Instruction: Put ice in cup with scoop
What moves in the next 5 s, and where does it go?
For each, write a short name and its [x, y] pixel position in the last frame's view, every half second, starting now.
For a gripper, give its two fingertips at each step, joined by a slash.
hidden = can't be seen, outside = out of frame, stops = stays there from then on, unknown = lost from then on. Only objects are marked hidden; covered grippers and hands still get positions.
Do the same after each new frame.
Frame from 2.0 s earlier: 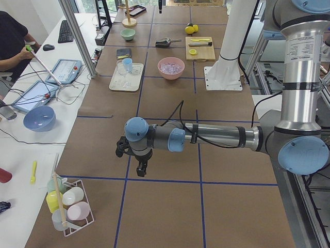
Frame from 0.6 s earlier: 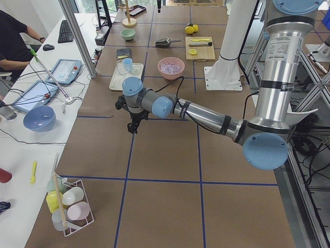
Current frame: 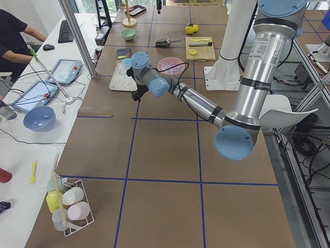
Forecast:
robot's left gripper: [141, 99]/[153, 92] [148, 90]/[161, 87] [156, 89]/[168, 87] [162, 85]/[174, 84] [162, 84]/[174, 83] stops
robot's right gripper: [161, 15]/[160, 11] [162, 20]/[160, 16] [163, 21]/[160, 17] [169, 23]/[166, 20] [174, 31]/[173, 28] [175, 39]/[176, 33] [178, 41]/[179, 36] [180, 43]/[181, 38] [179, 46]/[180, 41] stops

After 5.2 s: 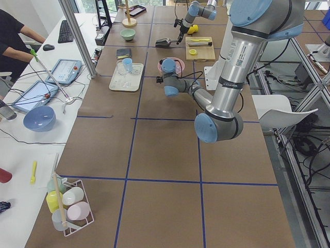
metal scoop: [166, 42] [166, 41] [164, 37] [164, 36] [166, 39] [168, 42] [170, 42] [171, 43] [173, 43] [173, 45] [174, 47]
robot's left gripper: [161, 82]/[173, 81] [162, 83]/[173, 82] [162, 82]/[174, 81] [162, 81]/[174, 80] [162, 81]/[174, 80] [162, 81]/[174, 81] [164, 81]/[176, 80] [166, 81]/[178, 80] [167, 81]/[179, 80] stops
robot's right gripper: [178, 45]/[179, 42] [179, 44]/[179, 43] [177, 41]/[177, 40] [177, 37]/[177, 36] [179, 37]/[178, 35] [181, 36]/[179, 34] [183, 35]/[181, 33] [184, 30]/[181, 29] [182, 30]/[179, 29] [180, 30]/[178, 29] [180, 33]/[177, 32]

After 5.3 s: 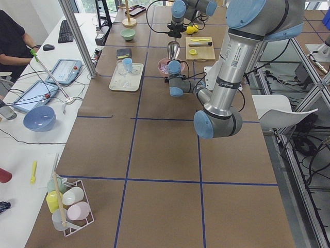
metal scoop: [174, 49] [173, 50] [173, 52] [173, 54] [172, 56] [172, 57] stops
robot's right gripper: [179, 33]/[177, 33] [179, 35]/[176, 34] [179, 37]/[176, 36] [178, 41]/[175, 40] [177, 45]/[174, 44] [177, 46]/[174, 46] [177, 49]/[174, 49] stops

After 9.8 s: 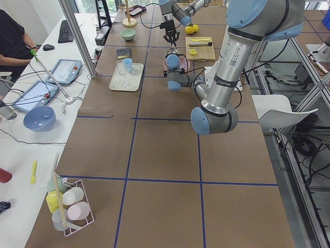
metal scoop: [172, 52] [165, 50] [158, 48] [152, 46] [146, 47] [142, 48] [140, 49] stops
robot's left gripper: [169, 76]/[181, 74] [168, 75]/[180, 73] [167, 75]/[179, 73] [166, 75]/[177, 73] [162, 75]/[174, 73] [157, 76]/[169, 74] [155, 77]/[167, 75] stops
robot's right gripper: [177, 47]/[174, 48] [175, 46]/[172, 46] [170, 45]/[168, 45] [162, 43]/[160, 42] [158, 43]/[156, 43] [154, 45]/[152, 44] [152, 48]/[151, 47] [151, 48]/[150, 47] [152, 47]/[151, 46] [151, 44]/[150, 43] [150, 44]/[150, 43]

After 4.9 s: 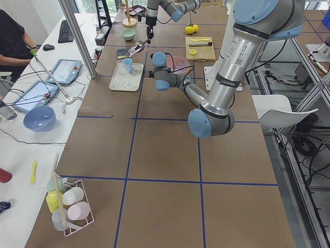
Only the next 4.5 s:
metal scoop: [138, 48] [137, 48] [137, 46] [138, 42] [140, 39] [146, 36] [153, 35] [161, 37] [164, 38] [165, 39]
robot's left gripper: [154, 77]/[166, 75] [155, 77]/[167, 75] [155, 77]/[167, 75] [155, 77]/[167, 75] [155, 78]/[167, 76] [155, 78]/[167, 76] [154, 78]/[166, 76] [153, 79]/[166, 77] [146, 82]/[159, 79] [129, 96]/[142, 92]
robot's right gripper: [150, 44]/[150, 43] [149, 44]/[149, 43] [148, 44]/[147, 43] [148, 41]/[148, 40] [151, 34]/[151, 33] [157, 34]/[157, 33] [165, 37]/[166, 36] [173, 40]/[173, 39] [175, 41]/[176, 40] [176, 42]/[176, 41]

